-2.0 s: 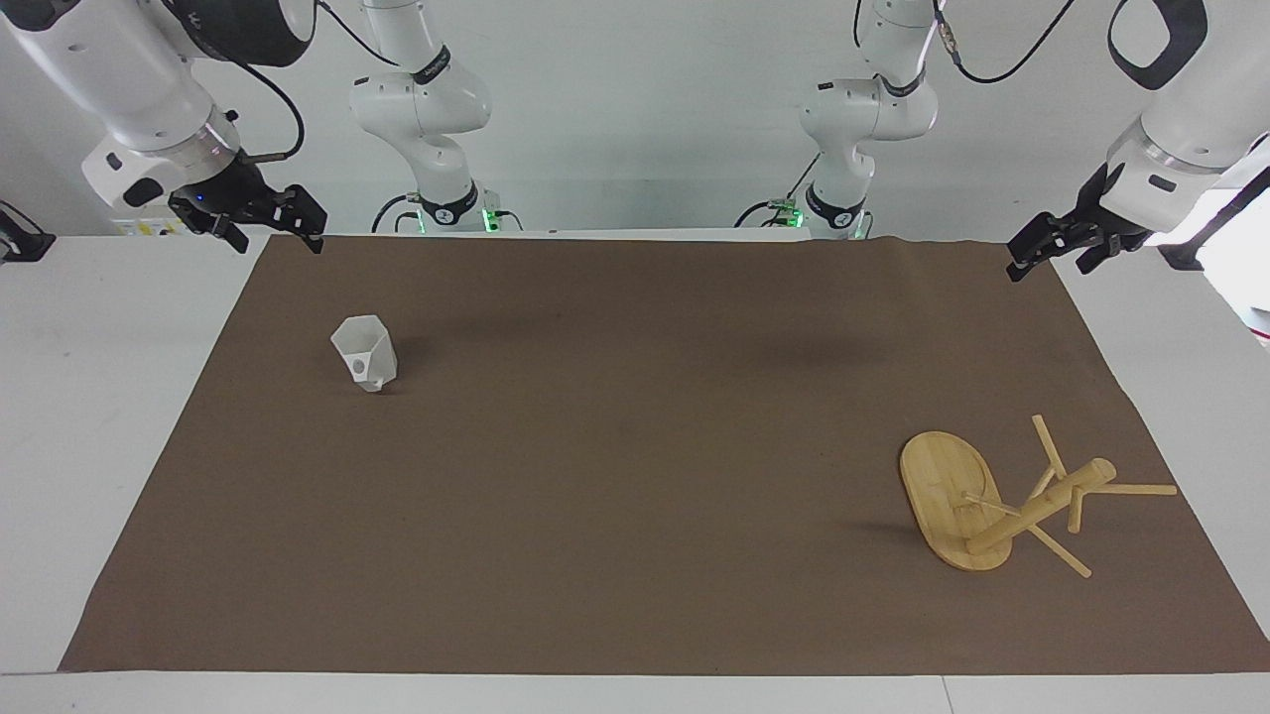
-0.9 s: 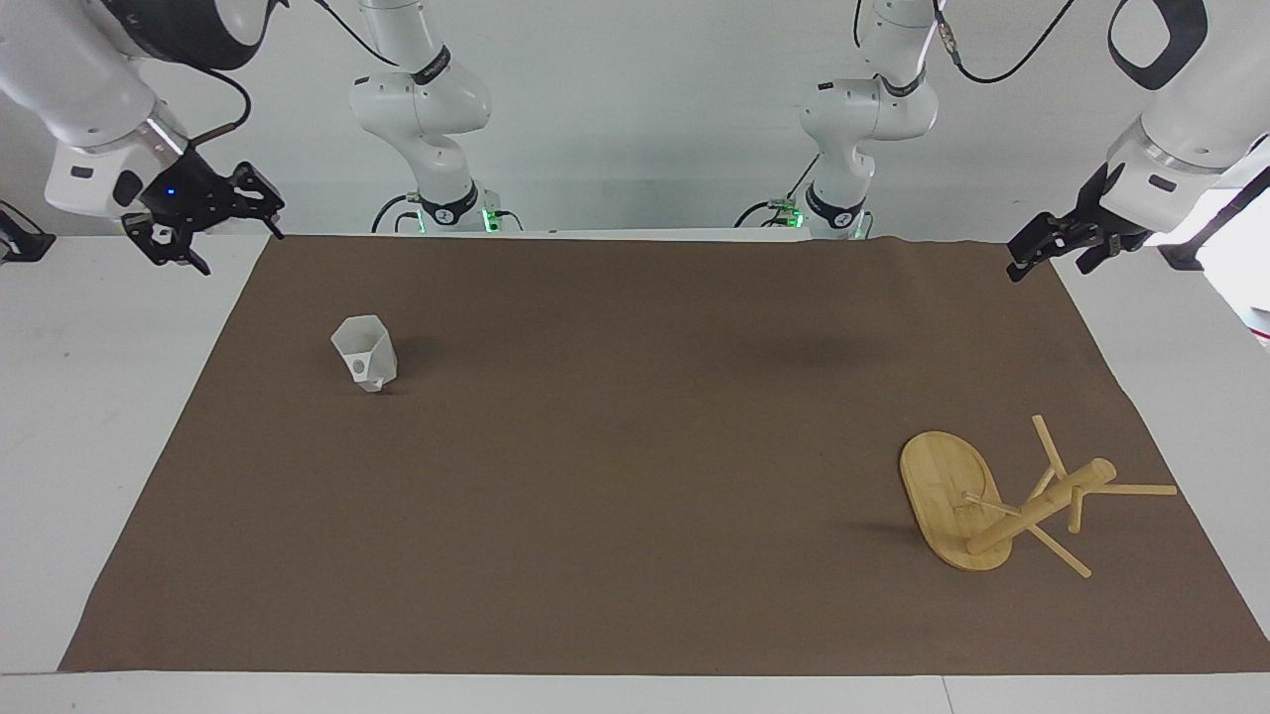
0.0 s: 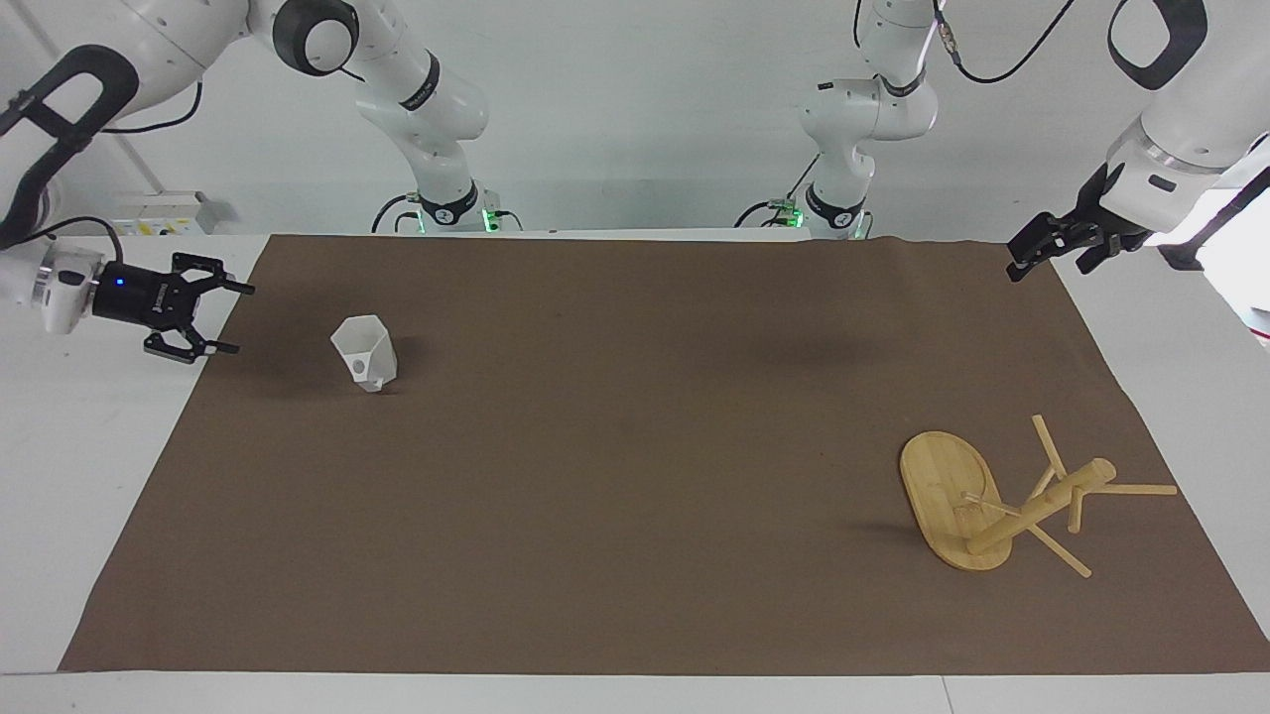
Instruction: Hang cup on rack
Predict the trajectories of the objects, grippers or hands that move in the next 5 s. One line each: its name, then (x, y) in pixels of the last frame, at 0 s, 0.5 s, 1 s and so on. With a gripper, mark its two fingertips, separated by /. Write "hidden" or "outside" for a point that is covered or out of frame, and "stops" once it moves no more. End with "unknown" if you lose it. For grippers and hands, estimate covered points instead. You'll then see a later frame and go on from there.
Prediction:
white faceted cup: (365, 353) (365, 353) (365, 353) (365, 353) (365, 353) (365, 353) (365, 353) (379, 353) (461, 380) (586, 404) (704, 393)
robot's left gripper: (1017, 275)/(1082, 267) (1017, 275)/(1082, 267) (1017, 275)/(1082, 267) (1017, 275)/(1082, 267) (1017, 275)/(1082, 267) (1017, 275)/(1082, 267) (1017, 275)/(1082, 267) (1017, 275)/(1082, 267) (1017, 275)/(1081, 267) (1027, 286)/(1093, 278) (933, 314)/(1002, 311)
robot's right gripper: (240, 348)/(254, 294) (314, 388)/(319, 340) (344, 390)/(347, 347) (350, 383)/(353, 341) (358, 382)/(360, 340) (372, 382)/(372, 340) (378, 378)/(378, 337) (394, 376)/(393, 343) (477, 407)/(476, 369) (602, 434)/(604, 390) (708, 427)/(713, 384)

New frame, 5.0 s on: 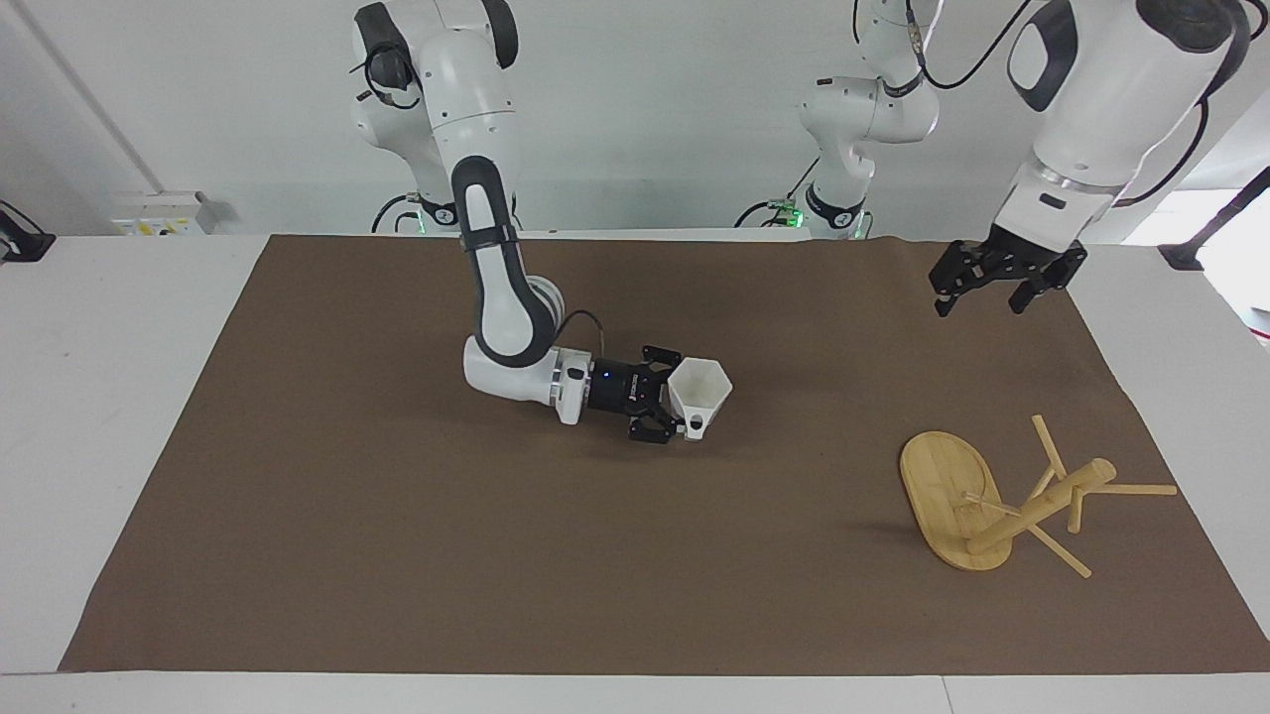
white faceted cup: (698, 395) (749, 379) (768, 369) (770, 371) (770, 371) (767, 371) (774, 389) (789, 423) (860, 461) (914, 476) (935, 482)
robot's left gripper: (947, 310)/(1015, 307) (818, 366)/(883, 366) (793, 381)/(857, 382) (775, 362)/(839, 362) (778, 367)/(822, 366) (792, 368)/(801, 368) (795, 371)/(802, 371) (815, 406)/(821, 405) (879, 441)/(884, 439) (941, 448)/(944, 446) (952, 454)/(955, 452)
robot's right gripper: (703, 425)/(707, 382) (765, 404)/(770, 361) (772, 400)/(779, 358) (772, 400)/(779, 358) (772, 400)/(778, 358) (771, 401)/(778, 359) (755, 415)/(766, 362) (676, 434)/(684, 380) (498, 435)/(505, 381) (350, 402)/(360, 347) (271, 329)/(300, 273)

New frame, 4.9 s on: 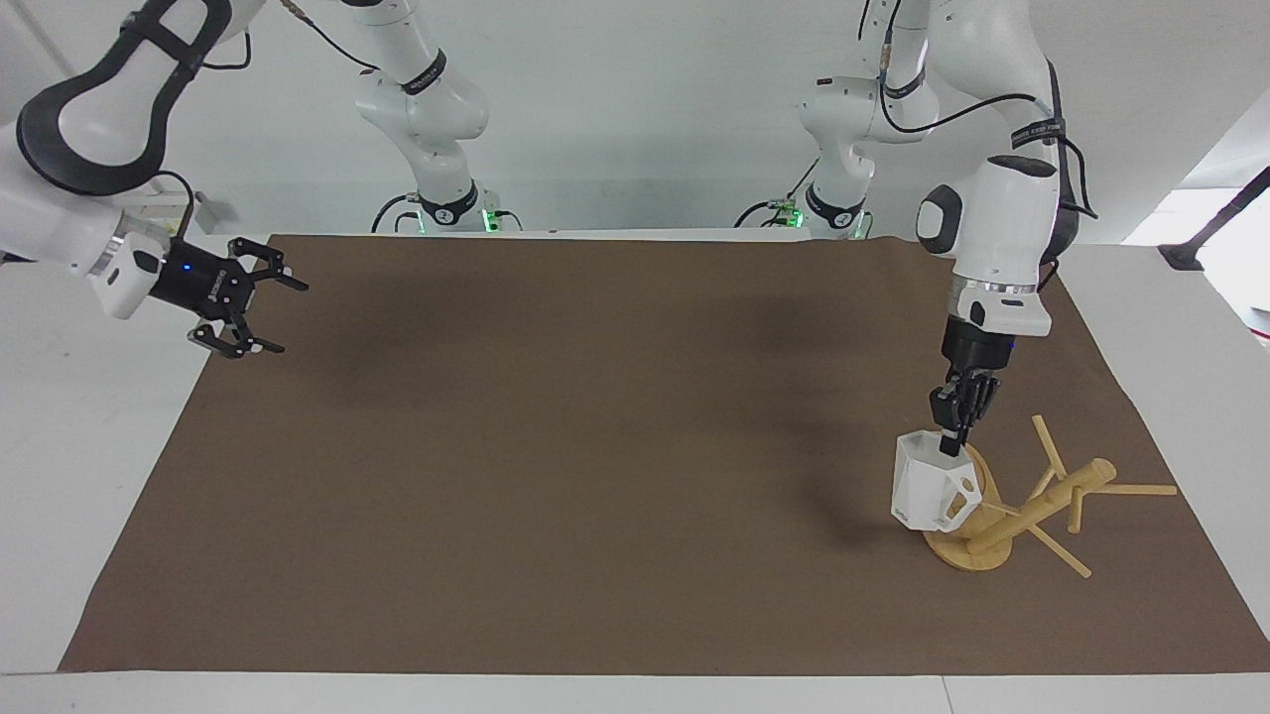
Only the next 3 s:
white faceted cup: (933, 482) (943, 482) (954, 484) (968, 495) (974, 515) stops
robot's left gripper: (951, 453)/(955, 451) (957, 454)/(961, 452) (975, 454)/(978, 452) (989, 455)/(997, 448) (1017, 419)/(1035, 399) (1022, 320)/(1075, 297) (1018, 291)/(1086, 286)
robot's right gripper: (283, 348)/(305, 291) (269, 280)/(316, 230) (259, 255)/(328, 237) (256, 252)/(323, 246) (244, 251)/(310, 249) (255, 251)/(321, 252) (257, 251)/(324, 252)

